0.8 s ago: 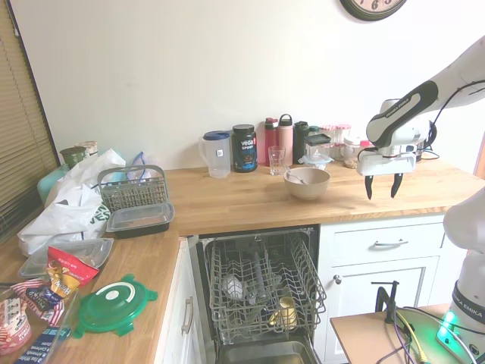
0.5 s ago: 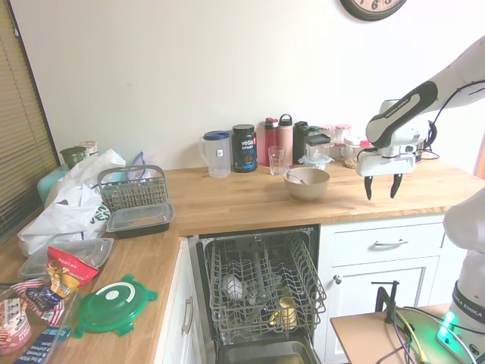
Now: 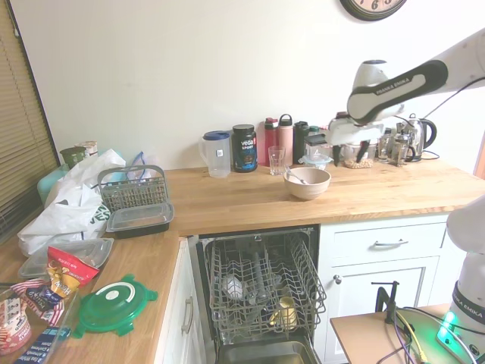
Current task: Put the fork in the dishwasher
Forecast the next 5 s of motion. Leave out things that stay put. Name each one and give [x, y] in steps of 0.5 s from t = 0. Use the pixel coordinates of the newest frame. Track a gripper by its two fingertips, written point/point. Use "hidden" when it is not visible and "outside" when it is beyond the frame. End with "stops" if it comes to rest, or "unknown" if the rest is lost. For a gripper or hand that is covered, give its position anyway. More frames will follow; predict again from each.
silver fork: [299, 180] [299, 180] [299, 180] [299, 180] [304, 180] [309, 175] [311, 174] [302, 212] [293, 236] [284, 260] [278, 275]
gripper: [357, 161]/[337, 164] [328, 169]/[312, 172] [313, 181]/[298, 186] [309, 177]/[298, 181] [310, 180]/[305, 182] [309, 181]/[309, 181] [308, 151]/[308, 151] [298, 214]/[297, 214] [305, 267]/[305, 267] [278, 273]/[278, 273] [273, 266]/[271, 270]

